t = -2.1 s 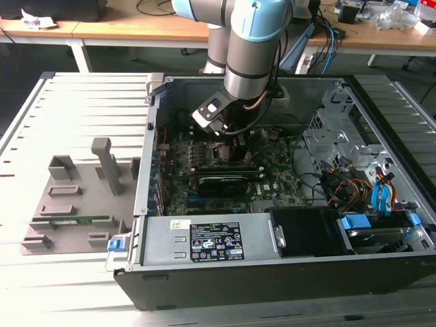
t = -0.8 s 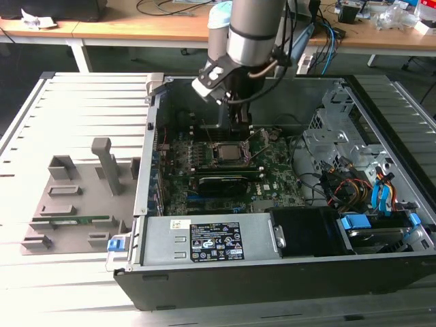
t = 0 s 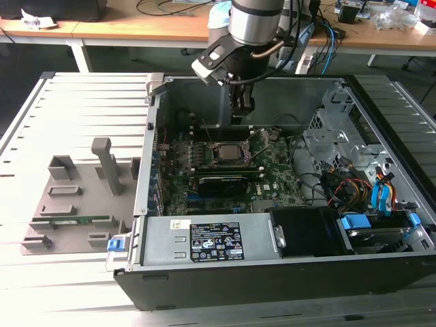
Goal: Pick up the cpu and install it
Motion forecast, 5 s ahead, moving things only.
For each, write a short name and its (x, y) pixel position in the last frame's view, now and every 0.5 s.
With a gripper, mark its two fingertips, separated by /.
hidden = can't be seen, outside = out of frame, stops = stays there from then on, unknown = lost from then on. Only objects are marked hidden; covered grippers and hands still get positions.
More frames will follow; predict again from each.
metal CPU socket retention bracket: (258, 144) (258, 144) (258, 144) (258, 144) (258, 144) (253, 143) (245, 143) (233, 150) stops
gripper: (234, 124)/(234, 124) (234, 124)/(234, 124) (238, 124)/(238, 124) (264, 126)/(264, 125) (276, 134)/(276, 133) (272, 137)/(272, 137) (253, 137)/(253, 137) (242, 139)/(242, 139) (232, 146)/(232, 145) (222, 150)/(222, 150) (220, 152)/(220, 151)

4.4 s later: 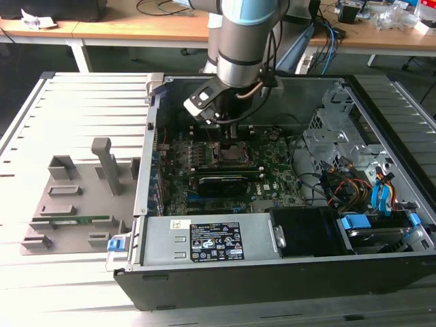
gripper: (223, 149)/(223, 149) (220, 151)/(220, 151) (222, 152)/(222, 152) (226, 148)/(226, 148) (227, 139)/(227, 138) (228, 132)/(228, 132) stops

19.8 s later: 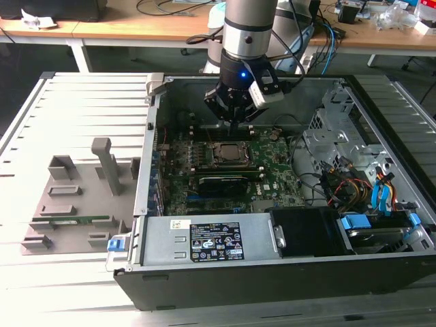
gripper: (232, 135)/(232, 135) (232, 135)/(232, 135) (232, 135)/(232, 135) (232, 134)/(232, 134) (232, 134)/(231, 134) (222, 135)/(221, 135) (214, 135)/(214, 135) (208, 134)/(207, 134) (202, 132)/(202, 132) (199, 128)/(199, 128) (197, 127)/(197, 127)

